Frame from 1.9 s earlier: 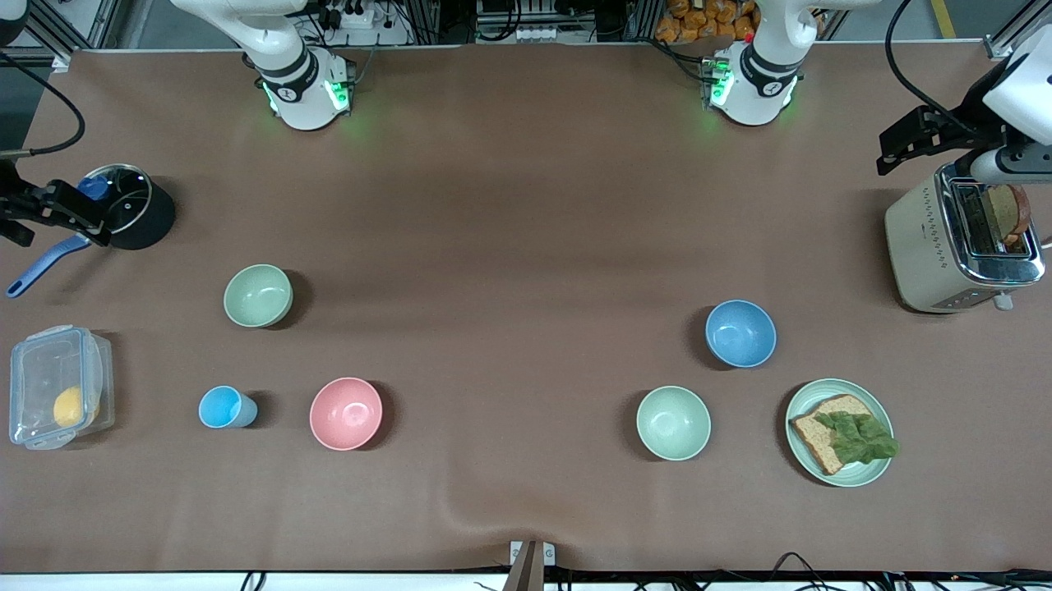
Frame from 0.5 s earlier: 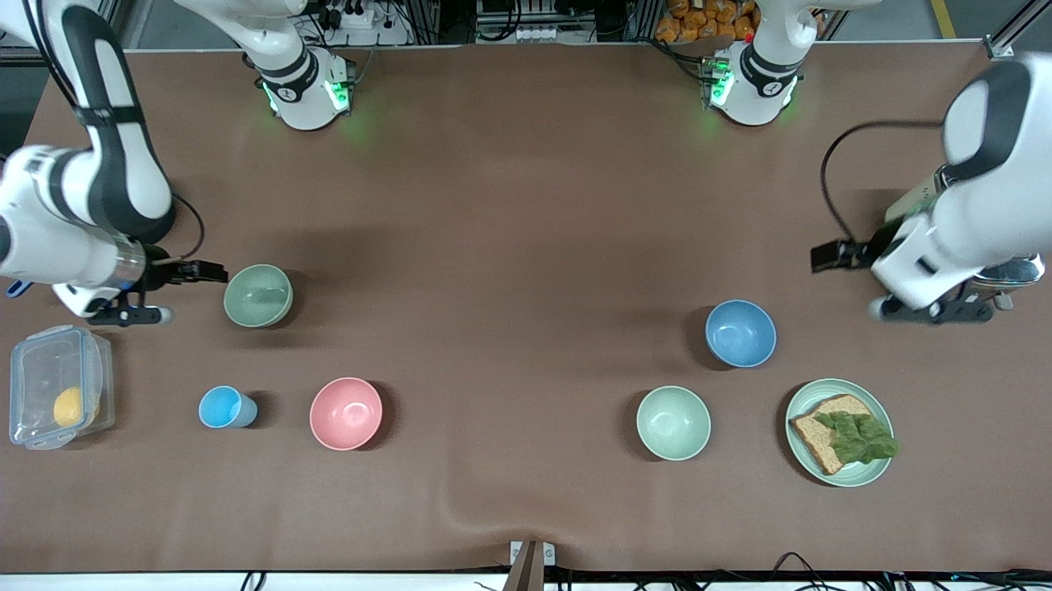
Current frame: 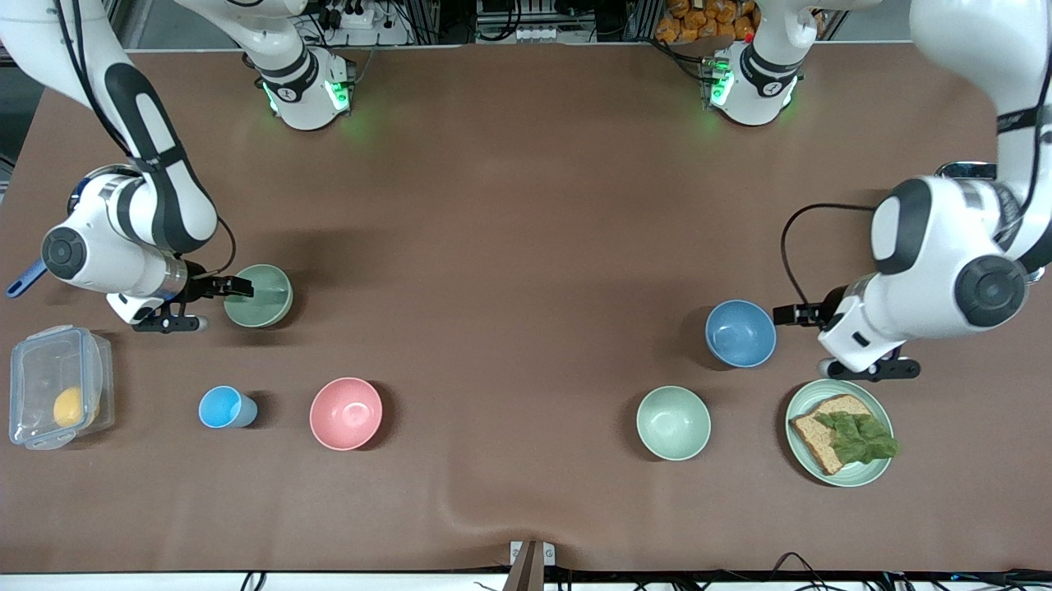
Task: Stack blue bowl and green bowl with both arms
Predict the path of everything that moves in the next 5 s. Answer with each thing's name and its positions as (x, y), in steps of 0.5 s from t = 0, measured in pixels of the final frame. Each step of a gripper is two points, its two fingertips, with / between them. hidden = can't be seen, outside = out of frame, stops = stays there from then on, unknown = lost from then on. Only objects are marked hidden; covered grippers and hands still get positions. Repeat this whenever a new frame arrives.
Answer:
green bowl: (258, 295) (258, 295) (287, 299) (361, 299) (435, 300) (477, 301) (505, 288) (517, 292) stops
blue bowl: (740, 333) (740, 333) (740, 333) (740, 333) (740, 333) (740, 333) (738, 333) (727, 351) (720, 362) (690, 356) (659, 350)
robot's left gripper: (779, 321)/(830, 319) (759, 344)/(807, 340) (737, 352)/(783, 348) (746, 356)/(792, 350) (743, 354)/(787, 348) (738, 352)/(781, 346) (738, 351)/(772, 346) (752, 351)/(758, 350) (750, 356)/(752, 355) (694, 343)/(696, 342) (672, 335)/(674, 334)
robot's right gripper: (214, 295)/(251, 293) (228, 296)/(238, 295) (257, 300)/(259, 300) (360, 292)/(361, 292) (430, 286)/(432, 287) (449, 291)/(450, 292) (479, 278)/(480, 279) (491, 282)/(493, 282) (480, 278)/(507, 291) (446, 275)/(481, 299) (447, 277)/(471, 313)

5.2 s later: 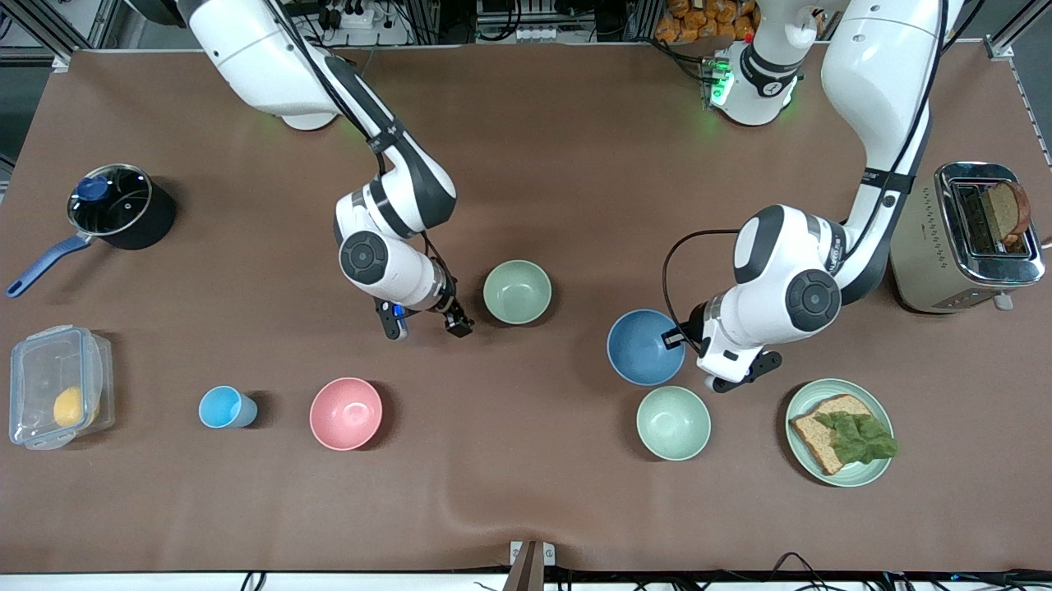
blue bowl: (644, 346) (618, 335) (576, 321) (539, 310) (519, 300) (519, 300) (519, 298) stops
robot's left gripper: (672, 335)/(674, 334) (649, 325)/(651, 324) (604, 306)/(607, 305) (562, 296)/(565, 295) (546, 289)/(548, 288) (545, 288)/(547, 287) (544, 285)/(546, 284) (542, 283)/(544, 282) (528, 280)/(546, 270) (532, 302)/(570, 280) (575, 323)/(615, 299)
robot's right gripper: (455, 285)/(471, 324) (466, 289)/(477, 328) (478, 282)/(489, 321) stops

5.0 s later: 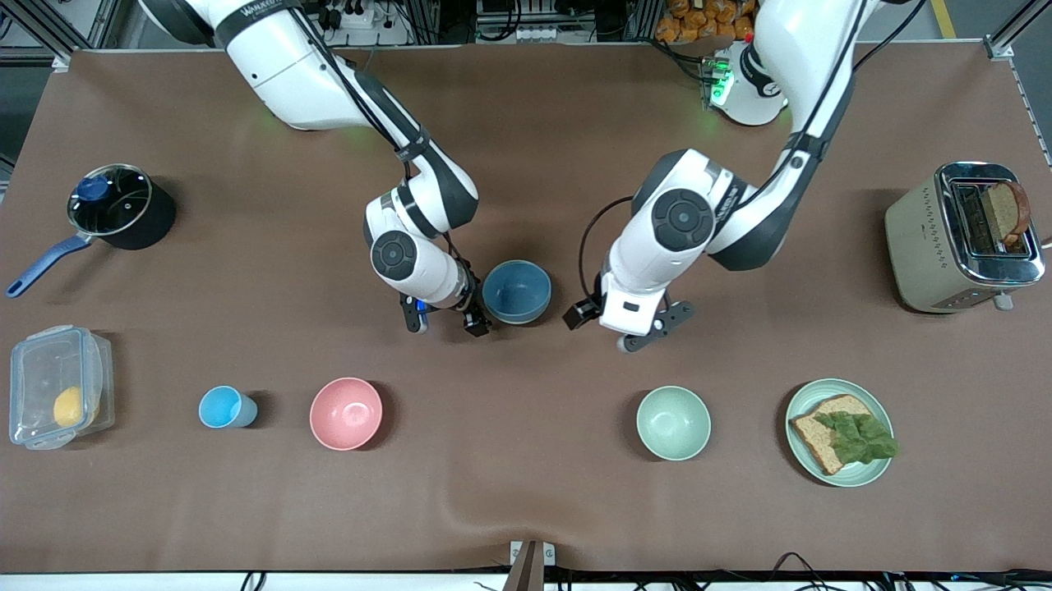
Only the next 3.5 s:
robot's left gripper: (578, 323)/(618, 299) (643, 319)/(688, 295) (731, 296)/(784, 275) (818, 224)/(884, 215) (852, 185)/(923, 188) (864, 162)/(937, 166) (868, 163)/(942, 166) (886, 166)/(958, 167)
robot's right gripper: (478, 285)/(489, 324) (472, 289)/(483, 329) (426, 302)/(444, 342) (321, 304)/(355, 342) (199, 303)/(249, 331) (101, 275)/(162, 292) (31, 238)/(99, 242) (54, 236)/(117, 236)

